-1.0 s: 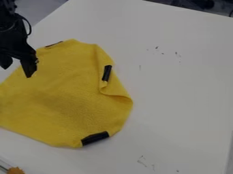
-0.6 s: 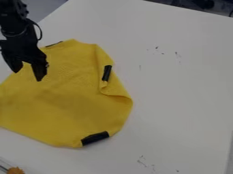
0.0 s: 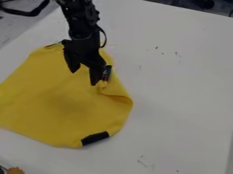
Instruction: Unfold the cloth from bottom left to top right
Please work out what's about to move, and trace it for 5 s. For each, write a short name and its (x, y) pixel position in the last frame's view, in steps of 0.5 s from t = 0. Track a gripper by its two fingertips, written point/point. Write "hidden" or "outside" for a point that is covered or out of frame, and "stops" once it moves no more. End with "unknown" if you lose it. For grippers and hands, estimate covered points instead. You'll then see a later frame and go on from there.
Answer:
yellow cloth with black tape: (66, 93) (66, 93) (66, 93) (66, 93) (66, 93) (67, 93) (72, 93) (79, 91) (81, 91) (82, 90) (84, 90)
black robot gripper: (73, 72)/(93, 85) (100, 64)/(118, 78) (97, 67)/(115, 79) (99, 72)/(108, 78) (104, 69)/(110, 73) (112, 66)/(117, 68) (133, 70)/(138, 71) (145, 69)/(150, 69) (146, 68)/(162, 70) (147, 67)/(170, 68) (149, 56)/(172, 58)

